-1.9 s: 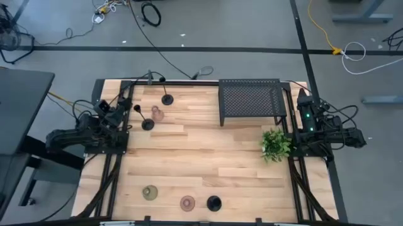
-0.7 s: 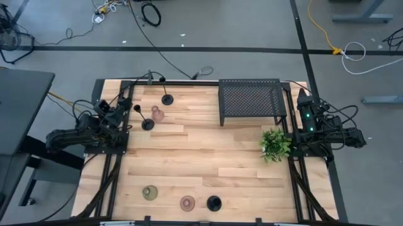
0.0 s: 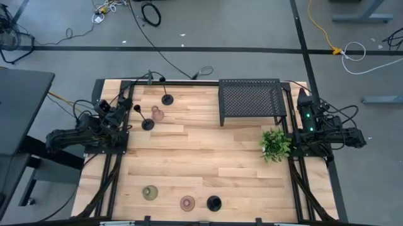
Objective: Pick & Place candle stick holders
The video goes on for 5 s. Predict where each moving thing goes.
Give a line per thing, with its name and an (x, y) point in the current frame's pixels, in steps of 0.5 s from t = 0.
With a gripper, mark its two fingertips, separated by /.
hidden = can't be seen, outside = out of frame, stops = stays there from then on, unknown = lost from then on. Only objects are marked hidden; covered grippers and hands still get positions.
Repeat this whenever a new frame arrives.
robot's left gripper: (132, 98)/(125, 107) (133, 98)/(128, 108) (136, 99)/(130, 109) (137, 99)/(132, 109) (138, 100)/(134, 110) (140, 101)/(136, 110) (141, 101)/(137, 111) stops
robot's right gripper: (301, 88)/(301, 88) (277, 103)/(276, 103) (263, 121)/(263, 121) (246, 128)/(246, 127) (244, 117)/(244, 117) (243, 124)/(243, 123) (243, 127)/(247, 119) (249, 122)/(254, 115) (251, 119)/(255, 112) (250, 116)/(253, 110) (252, 113)/(256, 106)

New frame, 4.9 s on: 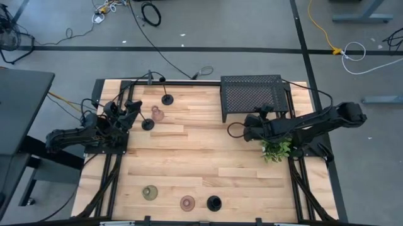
black perforated metal shelf: (253, 95) (254, 92) (250, 92) (234, 101) (216, 123) (212, 137) (210, 144) (210, 151) stops
robot's left gripper: (143, 102)/(139, 111) (143, 102)/(139, 111) (144, 102)/(140, 112) (145, 103)/(142, 112) (145, 103)/(142, 112) (145, 102)/(142, 111) (145, 102)/(142, 111) (145, 102)/(142, 111) (143, 100)/(141, 109) (146, 107)/(141, 118) (146, 109)/(141, 120)
robot's right gripper: (251, 114)/(256, 107) (252, 107)/(254, 104) (249, 104)/(250, 103) (236, 112)/(236, 111) (226, 137)/(227, 136) (225, 151)/(225, 150) (223, 164)/(224, 158) (223, 166)/(225, 159) (222, 167)/(224, 158) stops

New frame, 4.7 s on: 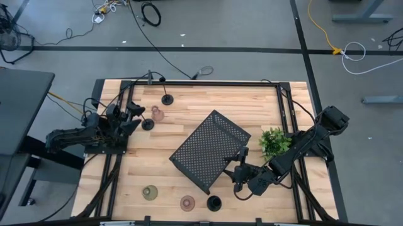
black perforated metal shelf: (210, 151) (210, 151) (210, 151) (210, 151) (210, 151) (210, 151) (210, 150) (207, 147) (205, 143) (203, 142) (201, 141)
robot's left gripper: (146, 109)/(141, 120) (146, 109)/(141, 120) (146, 109)/(142, 120) (147, 109)/(143, 120) (148, 110)/(144, 121) (149, 110)/(145, 121) (149, 111)/(146, 121) (150, 111)/(146, 122) (153, 113)/(150, 124) (160, 125)/(157, 135) (163, 135)/(161, 144)
robot's right gripper: (222, 169)/(224, 158) (221, 170)/(224, 157) (223, 172)/(226, 156) (235, 177)/(237, 165) (240, 167)/(243, 161) (247, 150)/(247, 150) (247, 142)/(247, 142) (244, 133)/(244, 133) (238, 124)/(238, 124) (233, 118)/(233, 118) (233, 115)/(233, 115)

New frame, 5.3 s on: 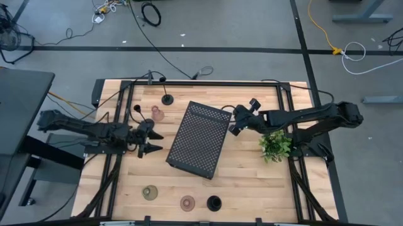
black perforated metal shelf: (200, 140) (200, 140) (203, 141) (210, 143) (213, 144) stops
robot's left gripper: (165, 139)/(163, 149) (167, 143)/(166, 153) (174, 148)/(174, 158) (186, 154)/(188, 165) (183, 144)/(186, 156) (162, 114)/(171, 122) (155, 105)/(166, 112) (155, 119)/(163, 126) (142, 122)/(150, 127) (138, 117)/(146, 121) (139, 112)/(147, 115)

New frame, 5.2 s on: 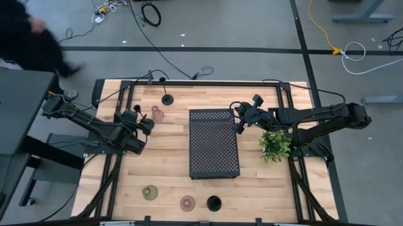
black metal candlestick holder: (144, 119) (144, 118) (145, 119) (146, 119) (153, 116) (164, 119) (174, 126) (188, 128) (202, 129) (209, 129) (210, 128)
robot's left gripper: (140, 111)/(147, 115) (143, 113)/(144, 113) (143, 114)/(143, 114) (148, 113)/(148, 113) (151, 109)/(151, 109) (165, 114)/(165, 114) (171, 122)/(171, 122) (186, 123)/(186, 123) (202, 124)/(202, 124) (208, 124)/(208, 124) (208, 124)/(208, 124)
robot's right gripper: (235, 108)/(235, 108) (235, 108)/(235, 108) (235, 108)/(235, 108) (235, 108)/(235, 108) (234, 108)/(234, 108) (226, 113)/(226, 112) (217, 122)/(217, 122) (216, 127)/(216, 126) (216, 132)/(215, 123) (210, 132)/(209, 120) (206, 127)/(206, 120)

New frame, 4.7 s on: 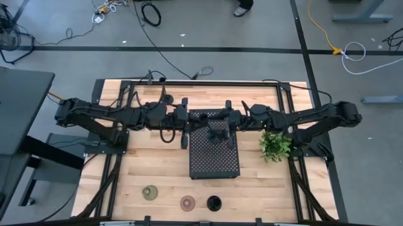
black metal candlestick holder: (210, 129) (210, 128) (211, 126) (216, 121) (225, 116) (235, 111) (238, 109) (235, 109) (229, 107) (226, 108) (225, 108)
robot's left gripper: (208, 124)/(208, 124) (208, 124)/(208, 124) (208, 123)/(208, 124) (204, 122)/(204, 123) (199, 124)/(199, 126) (198, 125)/(198, 127) (199, 122)/(199, 123) stops
robot's right gripper: (207, 130)/(207, 119) (206, 125)/(206, 124) (206, 124)/(206, 124) (212, 117)/(212, 117) (217, 111)/(217, 111) (225, 103)/(225, 103) (239, 106)/(239, 106) (232, 105)/(232, 105) (226, 104)/(226, 104) (222, 105)/(222, 105) (221, 105)/(221, 105)

